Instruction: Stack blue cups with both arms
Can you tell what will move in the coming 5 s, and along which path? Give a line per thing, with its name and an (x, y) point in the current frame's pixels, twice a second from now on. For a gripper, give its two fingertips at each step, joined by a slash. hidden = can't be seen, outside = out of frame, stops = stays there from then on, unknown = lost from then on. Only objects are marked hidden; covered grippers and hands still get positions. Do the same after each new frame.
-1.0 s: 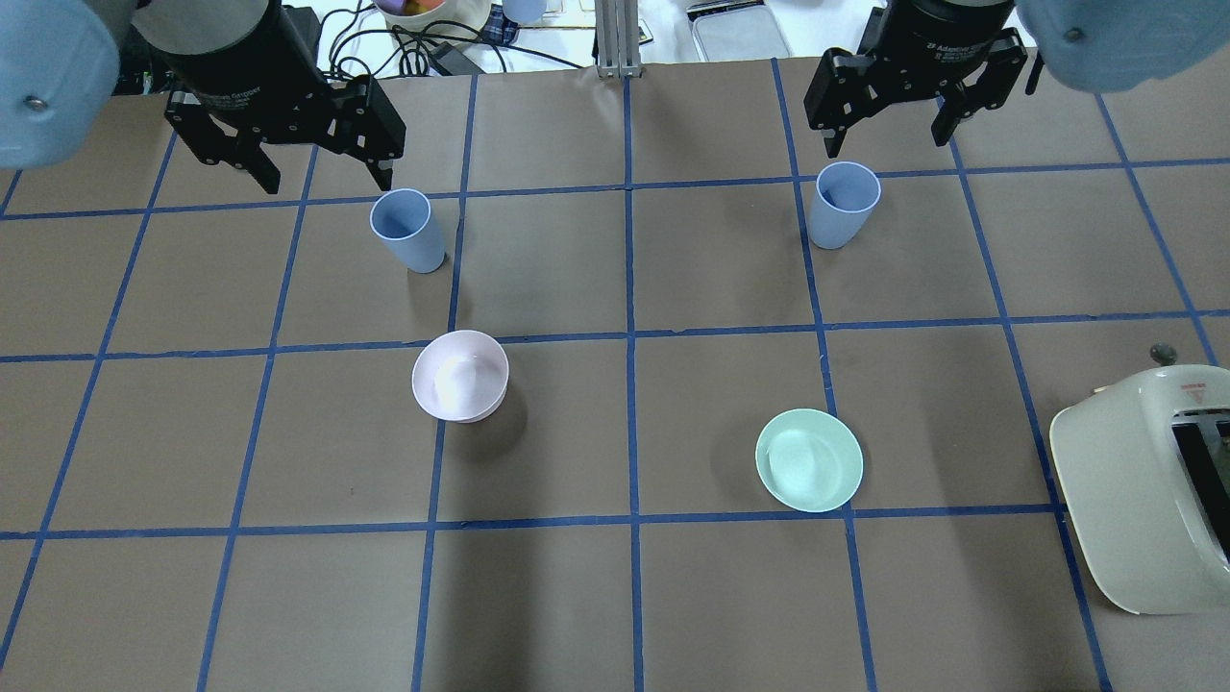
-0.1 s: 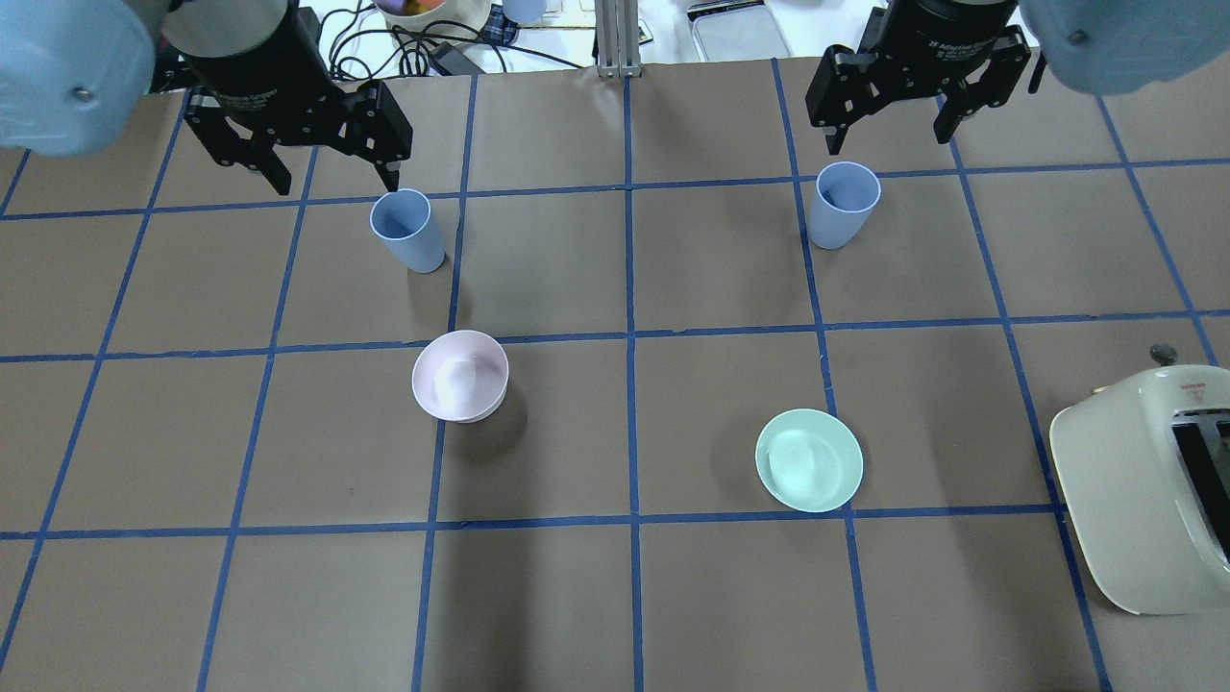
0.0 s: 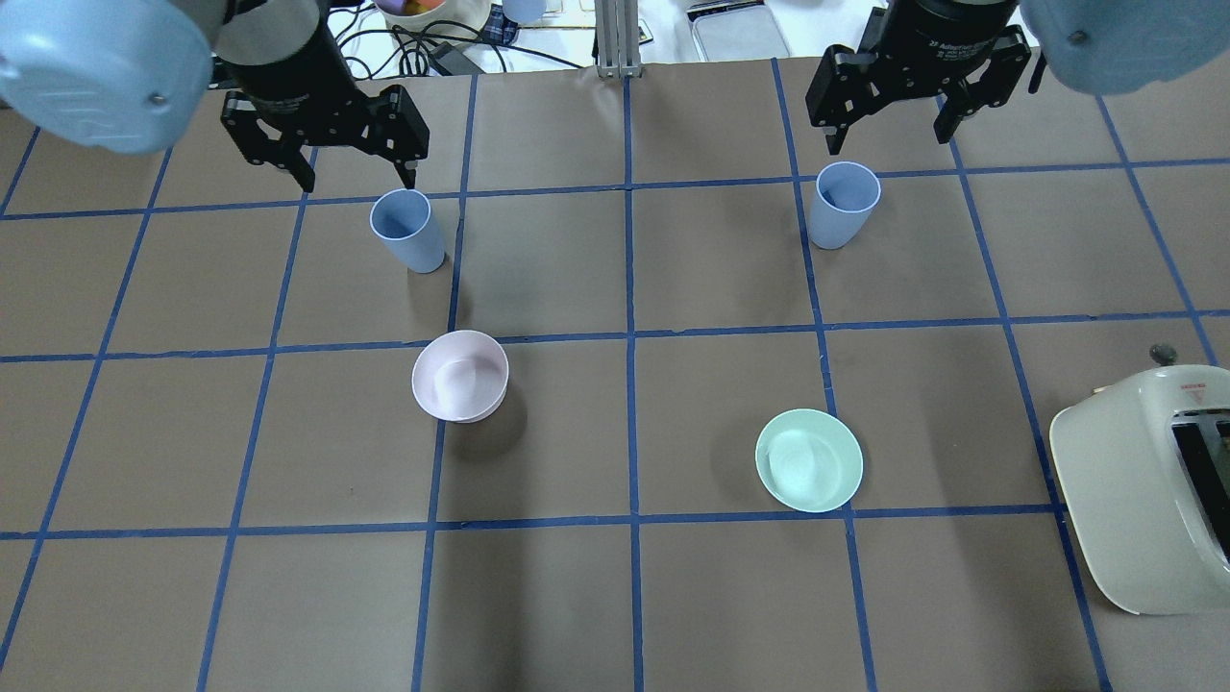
blue cup: (409, 231) (409, 231) (409, 231) (434, 227) (460, 223) (537, 265) (617, 310) stops
robot's left gripper: (315, 185)/(407, 182) (384, 192)/(456, 190) (400, 213)/(461, 216) (429, 220)/(442, 220) (480, 212)/(483, 212) (620, 265)/(624, 265) (639, 323)/(659, 321) (579, 272)/(647, 259) (426, 189)/(507, 169) (321, 149)/(414, 137) (299, 203)/(396, 197)
robot's right gripper: (835, 147)/(933, 137) (834, 149)/(933, 139) (834, 150)/(932, 141) (834, 152)/(933, 143) (834, 155)/(932, 146) (834, 162)/(931, 153) (834, 163)/(931, 154) (834, 164)/(931, 155) (840, 167)/(935, 158) (859, 133)/(939, 127) (852, 154)/(920, 148)

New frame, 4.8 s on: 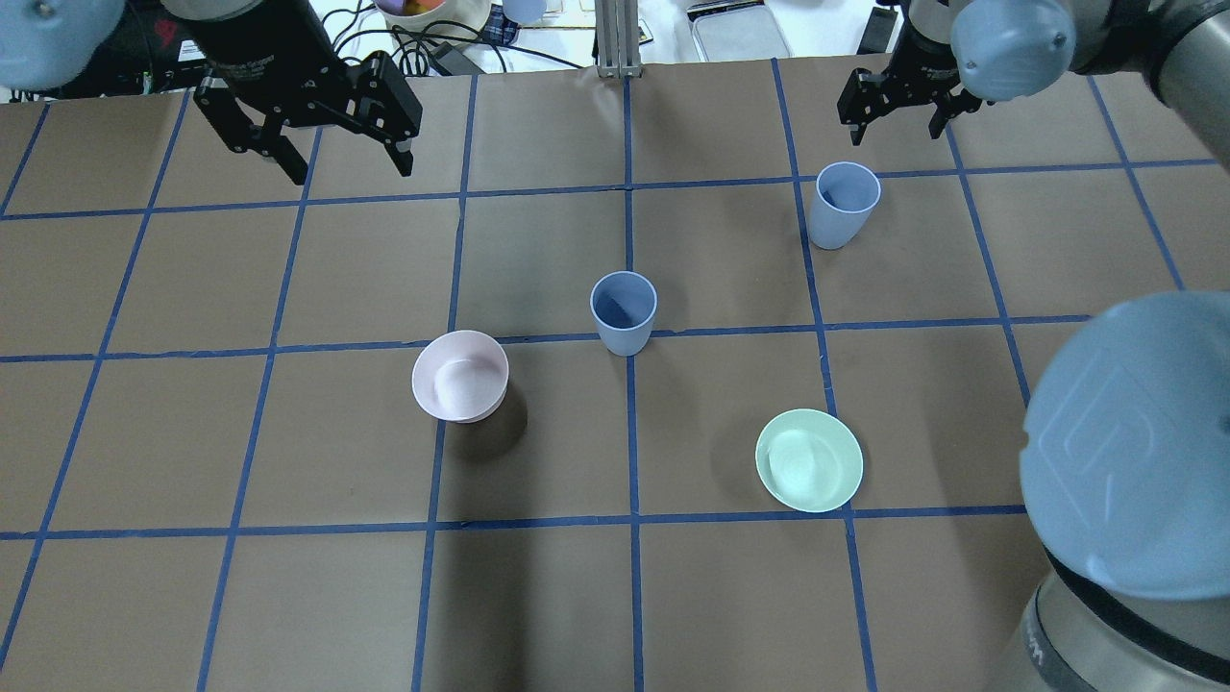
blue cup: (842, 204) (842, 204) (842, 204) (839, 202) (818, 185) (719, 204) (635, 228) (621, 268) (619, 283) (618, 295) (621, 294)
robot's left gripper: (308, 174)/(404, 165) (289, 215)/(388, 209) (286, 202)/(384, 195) (278, 198)/(377, 192) stops
robot's right gripper: (858, 137)/(931, 131) (847, 174)/(914, 168) (846, 189)/(909, 183) (858, 194)/(877, 193) (846, 175)/(849, 175) (739, 181)/(743, 181) (662, 221)/(666, 221) (655, 258)/(658, 258) (657, 269)/(661, 269) (653, 235)/(690, 236) (744, 171)/(829, 165)

